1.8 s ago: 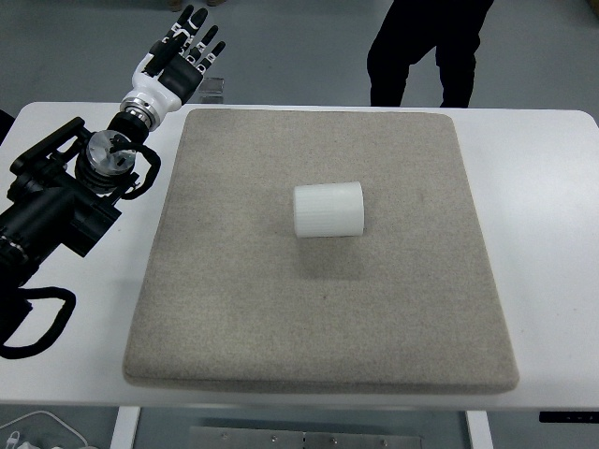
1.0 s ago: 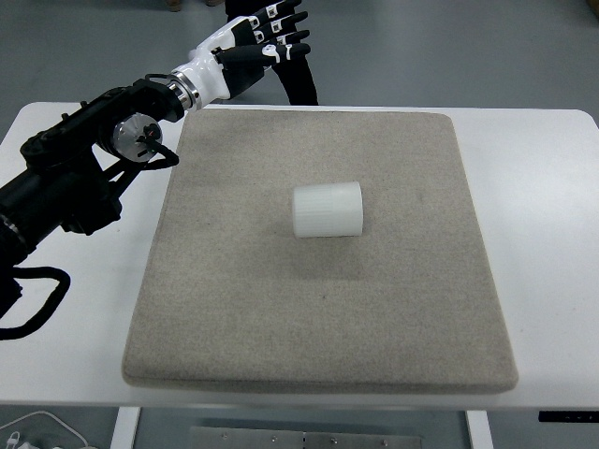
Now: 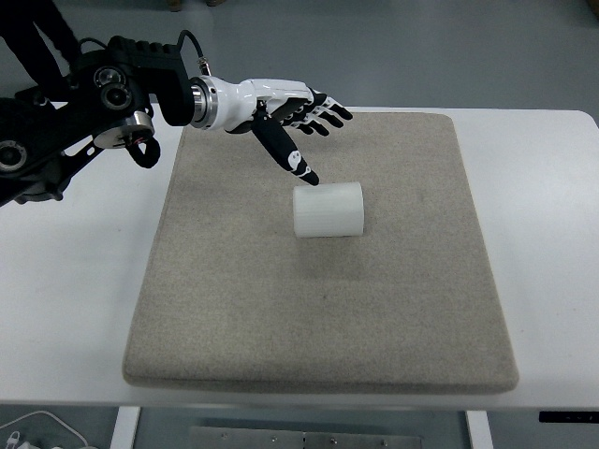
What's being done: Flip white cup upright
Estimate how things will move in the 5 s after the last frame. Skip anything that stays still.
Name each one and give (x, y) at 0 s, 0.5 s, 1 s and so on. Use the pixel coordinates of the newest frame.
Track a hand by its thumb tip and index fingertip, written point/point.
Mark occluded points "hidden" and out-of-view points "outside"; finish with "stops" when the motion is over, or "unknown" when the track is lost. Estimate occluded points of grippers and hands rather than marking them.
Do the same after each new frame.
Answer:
white cup: (328, 210) (328, 210) (328, 210) (328, 210) (327, 211) (324, 215) (324, 201) (325, 156) (325, 114) (293, 85) (251, 70)
black and white robot hand: (316, 182)/(351, 117) (309, 212)/(344, 152) (317, 230)/(355, 173) (328, 231)/(363, 176) (331, 237)/(365, 185) (334, 243)/(366, 196) (338, 230)/(368, 184) (343, 180)/(367, 131) (342, 129)/(361, 76) (302, 91)/(314, 34) (255, 75)/(258, 11)

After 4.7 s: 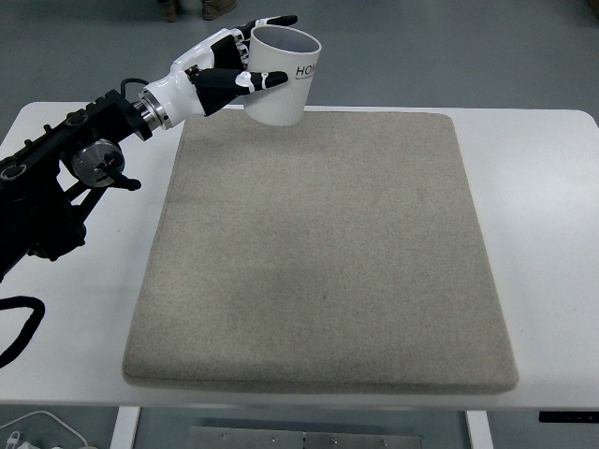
white cup: (281, 75) (235, 68) (243, 127) (255, 157) (262, 173) (260, 178) (256, 180) (252, 187) stops
black and white robot hand: (286, 78)/(297, 19) (238, 74)/(237, 8) (248, 136)/(253, 75) (261, 166)/(267, 108) (269, 182)/(274, 126) (268, 187)/(272, 132) (265, 190)/(265, 127) (259, 186)/(259, 118) (245, 151)/(242, 80) (224, 82)/(207, 14) (207, 49)/(181, 3)

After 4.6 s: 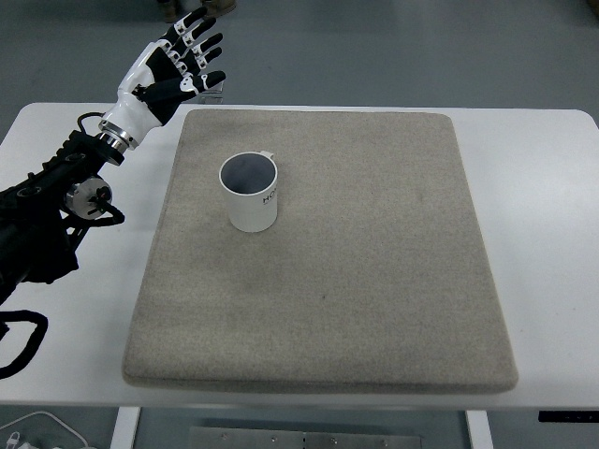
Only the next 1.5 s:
black and white robot hand: (225, 76)/(205, 9) (203, 43)/(176, 2) (188, 53)/(175, 23) (173, 64)/(174, 43)

